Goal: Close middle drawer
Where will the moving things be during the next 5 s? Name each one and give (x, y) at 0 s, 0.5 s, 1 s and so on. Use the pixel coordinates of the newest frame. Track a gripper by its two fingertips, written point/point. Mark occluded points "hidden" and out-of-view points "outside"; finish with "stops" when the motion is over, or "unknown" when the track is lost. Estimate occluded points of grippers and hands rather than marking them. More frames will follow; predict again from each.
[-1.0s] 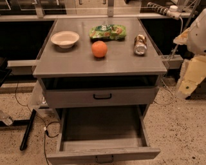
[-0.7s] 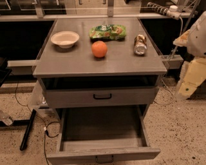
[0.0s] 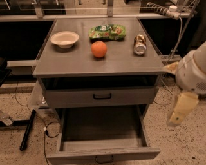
robot gripper: (164, 68)/(170, 124) (154, 101)/(158, 136) (149, 130)/(151, 138) (148, 131)/(150, 135) (149, 131)/(150, 135) (144, 141)/(145, 144) (142, 150)/(142, 153) (139, 155)/(140, 159) (135, 158)/(136, 161) (135, 157)/(136, 162) (135, 157)/(136, 164)

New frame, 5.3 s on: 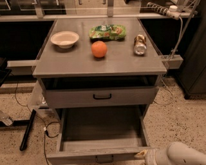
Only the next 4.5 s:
gray drawer with black handle: (103, 137) (103, 128) (102, 120) (102, 116) stops
robot gripper: (135, 156)/(136, 164) (134, 141)/(133, 164) (130, 131)/(129, 148) (129, 123)/(128, 128) (130, 115)/(130, 118) (130, 118)/(130, 122) (131, 130)/(131, 133) (131, 131)/(131, 134) (132, 126)/(132, 140) (134, 119)/(135, 149)

